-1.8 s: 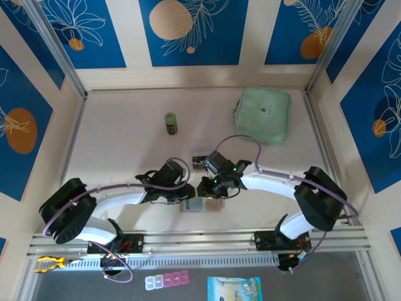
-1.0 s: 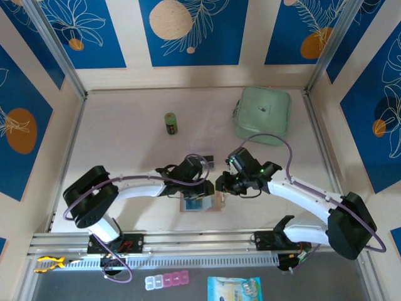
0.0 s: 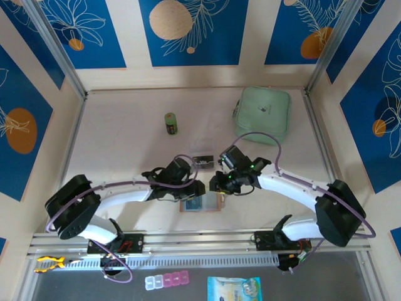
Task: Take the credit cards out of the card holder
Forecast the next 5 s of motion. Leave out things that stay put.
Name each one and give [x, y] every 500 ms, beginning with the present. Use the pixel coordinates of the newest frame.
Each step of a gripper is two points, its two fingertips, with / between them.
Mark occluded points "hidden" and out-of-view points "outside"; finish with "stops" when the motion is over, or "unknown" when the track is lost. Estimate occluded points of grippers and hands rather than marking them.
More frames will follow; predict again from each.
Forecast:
robot's left gripper: [196, 194]/[204, 192] [186, 195]/[190, 193] [183, 198]/[186, 198] [181, 202]/[184, 201] [181, 202]/[184, 201] [181, 202]/[184, 201] [182, 201]/[184, 200] [187, 196]/[188, 196] [190, 196]/[190, 196] stops
robot's right gripper: [212, 189]/[217, 190] [202, 194]/[207, 194] [197, 195]/[201, 196] [196, 197]/[200, 197] [196, 197]/[200, 198] [199, 197]/[203, 198] [200, 195]/[204, 196] [202, 196]/[206, 197] stops

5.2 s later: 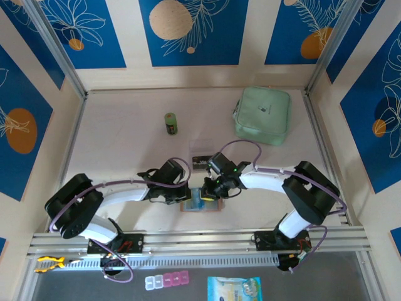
blue credit card: [198, 199] [203, 196] [205, 196] [205, 195] [205, 193] [205, 186] [206, 174] [207, 163] [204, 150] [203, 149] [203, 157]
robot's left gripper: [190, 197]/[190, 197] [190, 197]/[190, 197] [190, 197]/[190, 197] [190, 197]/[190, 197] [184, 198]/[185, 198] [183, 196]/[184, 196] [181, 196]/[182, 196] [177, 194]/[179, 193] [174, 190]/[175, 189] stops
robot's right gripper: [203, 197]/[204, 197] [208, 194]/[208, 194] [210, 193]/[210, 193] [207, 194]/[209, 194] [208, 193]/[208, 193] [206, 186]/[207, 186] [207, 180]/[207, 180] [211, 162]/[211, 161] [207, 142]/[207, 142] [208, 146]/[208, 146] [208, 156]/[208, 156]

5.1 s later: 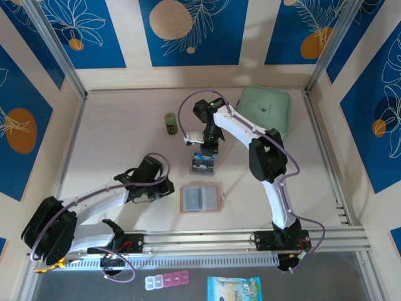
robot's left gripper: [171, 190]/[172, 190] [171, 191]/[172, 191] [171, 190]/[172, 190] [171, 191]/[173, 190] [172, 190]/[173, 190] [174, 191]/[176, 190] [181, 197]/[182, 197] [181, 201]/[182, 200] stops
robot's right gripper: [207, 157]/[207, 156] [206, 157]/[206, 155] [206, 144]/[206, 144] [207, 150]/[207, 150] [206, 147]/[206, 147] [201, 153]/[202, 153] [202, 175]/[203, 175] [195, 190]/[200, 191] [193, 198]/[199, 198] stops

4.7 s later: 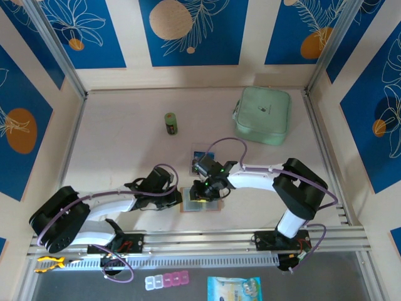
robot's left gripper: [181, 201]/[181, 201] [181, 201]/[181, 201] [179, 202]/[180, 202] [182, 199]/[185, 198] [186, 200]/[191, 199] [188, 200]/[192, 198] [190, 198]/[194, 196] [197, 195]/[200, 194] [205, 194]/[209, 193] [208, 193]/[214, 191] [207, 194]/[214, 191]
robot's right gripper: [193, 199]/[199, 199] [195, 199]/[201, 199] [197, 199]/[202, 200] [199, 200]/[202, 200] [200, 200]/[202, 200] [200, 200]/[202, 201] [200, 199]/[203, 199] [208, 189]/[212, 190] [215, 188]/[219, 189] stops

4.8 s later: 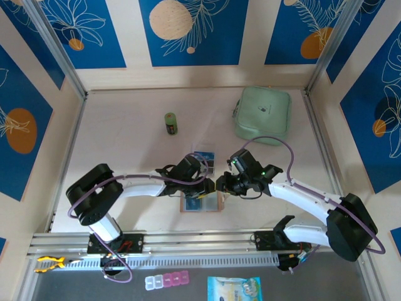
robot's left gripper: [207, 194]/[214, 191] [201, 194]/[207, 191] [186, 195]/[191, 193] [183, 200]/[186, 199] [184, 201]/[187, 200] [184, 201]/[187, 200] [183, 202]/[185, 201] [183, 199]/[185, 199] [187, 200]/[187, 200] stops
robot's right gripper: [217, 188]/[222, 189] [214, 192]/[218, 193] [203, 198]/[207, 199] [199, 199]/[203, 199] stops

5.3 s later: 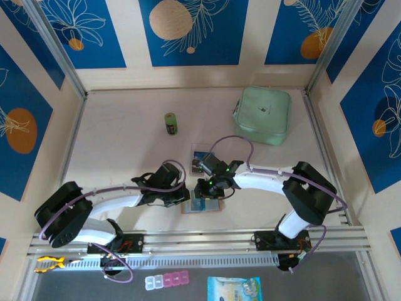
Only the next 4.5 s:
robot's right gripper: [198, 196]/[203, 196] [201, 196]/[206, 196] [202, 198]/[207, 198] [201, 199]/[206, 199] [200, 198]/[203, 198] [204, 197]/[205, 197] [207, 195]/[208, 195] stops

